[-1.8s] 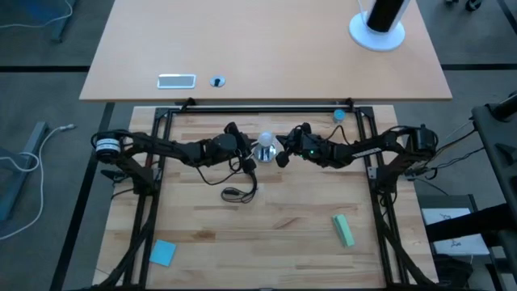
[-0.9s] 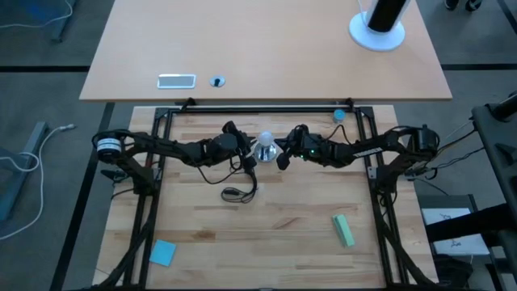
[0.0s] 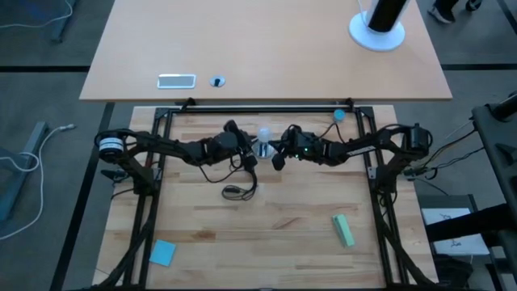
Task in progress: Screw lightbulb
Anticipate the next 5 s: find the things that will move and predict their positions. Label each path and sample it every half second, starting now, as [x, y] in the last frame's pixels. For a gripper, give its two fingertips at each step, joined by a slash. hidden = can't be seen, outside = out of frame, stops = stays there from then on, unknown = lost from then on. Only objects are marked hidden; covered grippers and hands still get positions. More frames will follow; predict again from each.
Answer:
robot's right gripper: [269, 143]/[269, 143] [275, 139]/[275, 139] [273, 131]/[273, 131] [271, 133]/[271, 133] [269, 138]/[269, 138] [273, 138]/[273, 138] [274, 132]/[274, 132] [270, 136]/[270, 136] [266, 140]/[266, 140] [271, 128]/[271, 128] [267, 128]/[267, 128]

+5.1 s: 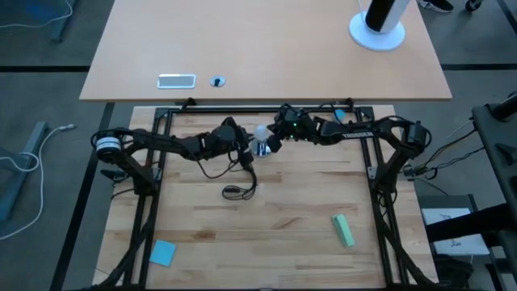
robot's right gripper: [267, 128]/[267, 128] [264, 138]/[264, 138] [269, 138]/[269, 138] [267, 136]/[267, 136] [264, 142]/[264, 142] [270, 139]/[270, 139] [271, 136]/[271, 136] [265, 137]/[265, 137] [267, 142]/[267, 142] [265, 137]/[265, 137] [264, 139]/[264, 139]

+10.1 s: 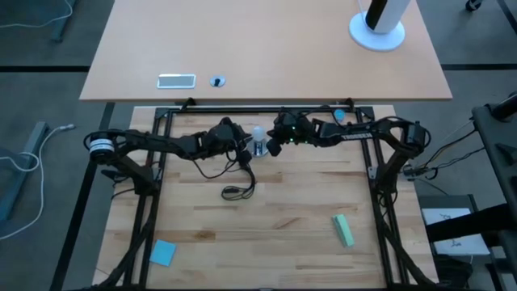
robot's left gripper: [251, 136]/[252, 138] [250, 135]/[251, 136] [247, 137]/[248, 139] [250, 135]/[251, 136] [247, 136]/[248, 137] [251, 137]/[252, 138] [250, 137]/[251, 139] [243, 145]/[244, 146] [249, 138]/[250, 140] stops

